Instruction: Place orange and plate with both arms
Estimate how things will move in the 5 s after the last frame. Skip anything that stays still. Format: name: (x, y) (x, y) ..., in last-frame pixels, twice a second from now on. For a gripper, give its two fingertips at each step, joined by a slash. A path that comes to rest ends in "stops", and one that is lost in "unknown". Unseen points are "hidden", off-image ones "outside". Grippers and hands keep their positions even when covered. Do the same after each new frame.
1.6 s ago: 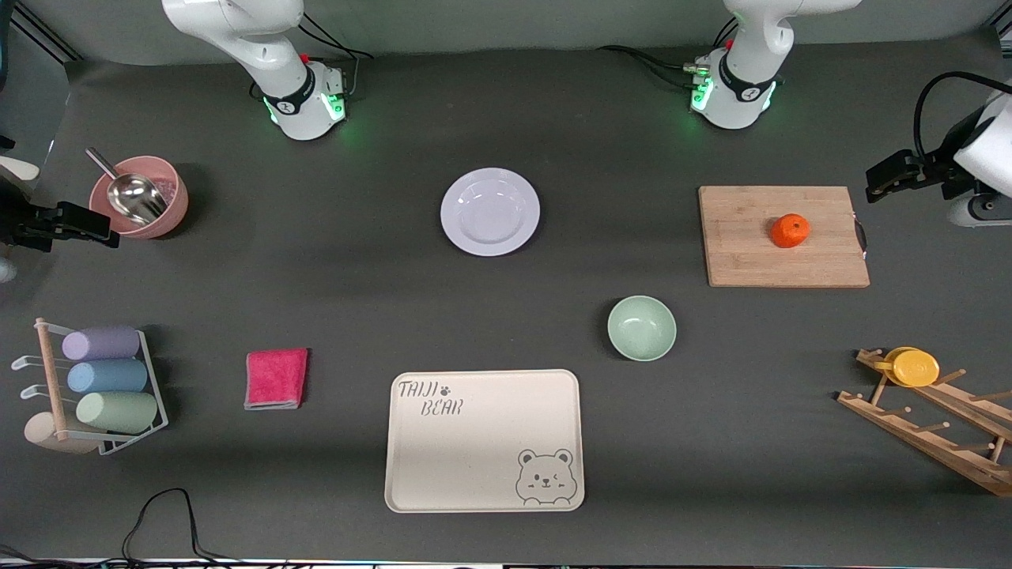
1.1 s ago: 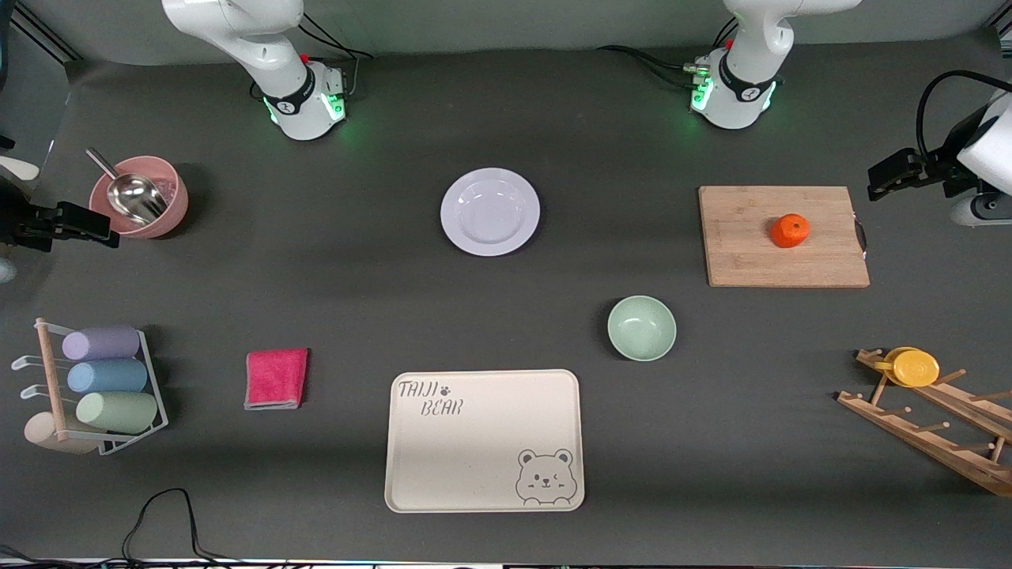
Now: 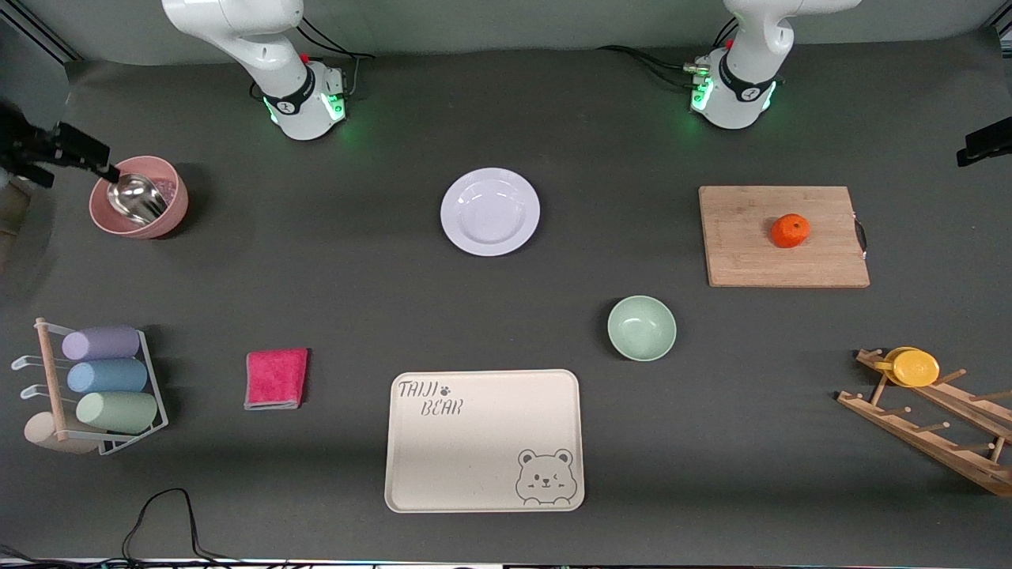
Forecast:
orange: (789, 231) (789, 231) (789, 231) (789, 231) (789, 231) (798, 229) (839, 216) (901, 188) (843, 205) (728, 224) hidden
robot's left gripper: (963, 160)/outside (877, 200)/(934, 197) (802, 227)/(847, 223) (776, 236)/(818, 232) (773, 237)/(813, 233) (779, 240)/(808, 238) (828, 227)/(862, 225) (887, 194)/(933, 191) (867, 219)/(913, 215) (733, 241)/(773, 232) (599, 249)/(633, 237)
robot's right gripper: (55, 182)/(116, 178) (87, 154)/(146, 151) (133, 163)/(184, 158) (228, 191)/(261, 178) (309, 205)/(325, 188) (350, 220)/(357, 201) (367, 219)/(373, 202) (373, 213)/(377, 199) (380, 209)/(382, 203) stops

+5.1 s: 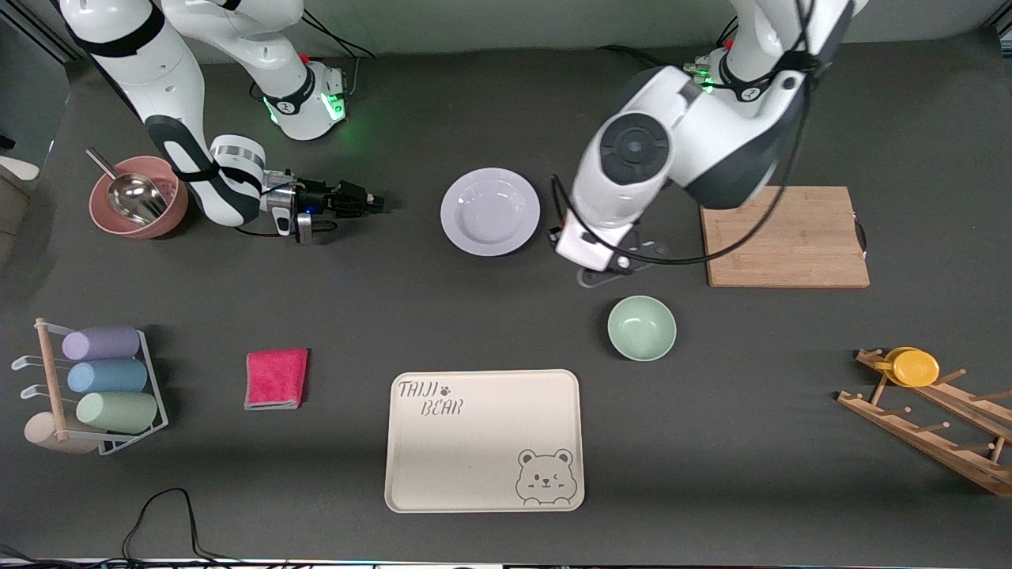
robot's left gripper: (568, 246)/(601, 234) (492, 225)/(520, 213) (477, 217)/(503, 208) (478, 221)/(503, 211) (472, 224)/(508, 208) (536, 252)/(579, 235) (728, 279)/(784, 268) (875, 272)/(938, 267) (882, 260)/(946, 256) stops
robot's right gripper: (382, 208)/(383, 202) (382, 208)/(383, 203) (382, 208)/(383, 203) (382, 208)/(384, 203) (382, 209)/(384, 203) (401, 214)/(403, 208) (443, 215)/(445, 210) (452, 216)/(454, 213) (454, 217)/(454, 216) (456, 218)/(456, 217) (443, 221)/(443, 220)

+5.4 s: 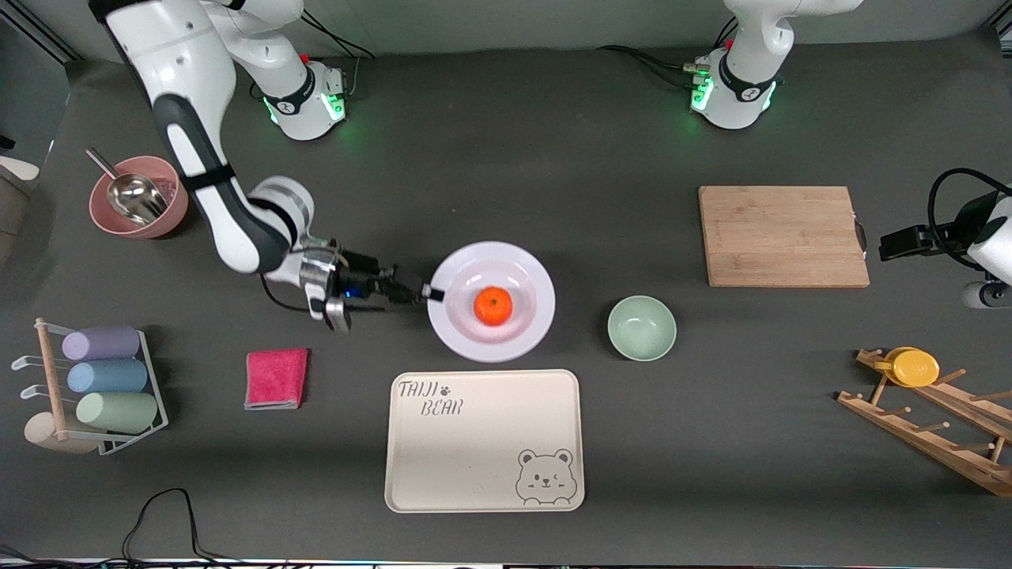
orange: (493, 305) (493, 349) (492, 393) (492, 428) stops
pale lavender plate: (492, 300) (491, 344) (490, 387) (488, 422) stops
robot's left gripper: (885, 254)/(952, 250) (886, 254)/(953, 250) (894, 245)/(963, 241) (888, 236)/(958, 232) (885, 236)/(953, 233) (881, 239)/(950, 236) (866, 242)/(933, 241) (859, 245)/(926, 245) stops
robot's right gripper: (444, 298)/(444, 298) (443, 405)/(443, 405) (441, 425)/(441, 425) (444, 421)/(444, 421) (440, 422)/(443, 421) (410, 428)/(414, 427) (330, 396)/(352, 390) (190, 297)/(237, 288) (94, 241)/(151, 237) (79, 240)/(138, 237) (79, 240)/(138, 237)

